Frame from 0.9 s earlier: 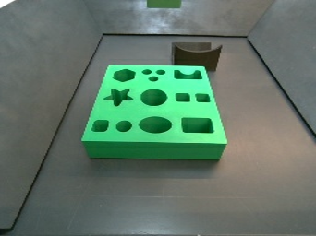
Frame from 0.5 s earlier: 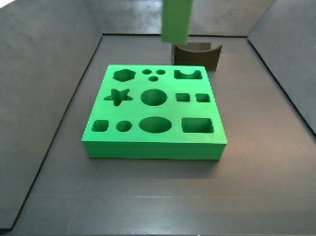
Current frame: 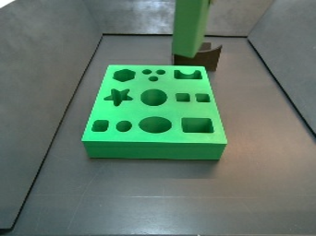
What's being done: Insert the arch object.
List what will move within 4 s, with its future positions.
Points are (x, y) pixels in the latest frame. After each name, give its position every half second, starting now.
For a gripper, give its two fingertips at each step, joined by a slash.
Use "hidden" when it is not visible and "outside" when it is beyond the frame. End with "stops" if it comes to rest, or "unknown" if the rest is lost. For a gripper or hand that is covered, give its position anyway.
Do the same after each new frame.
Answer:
green arch block: (190, 27) (194, 31) (192, 33) (188, 34) (189, 39) (190, 44) (189, 52) (191, 54) (190, 72)
robot gripper: (211, 5)/(194, 3) (212, 21)/(195, 18) (209, 30)/(194, 25) (204, 32)/(194, 27) (203, 39)/(195, 33) (203, 46)/(197, 39) (200, 54)/(197, 46) (203, 57)/(200, 49) (201, 77)/(198, 69)

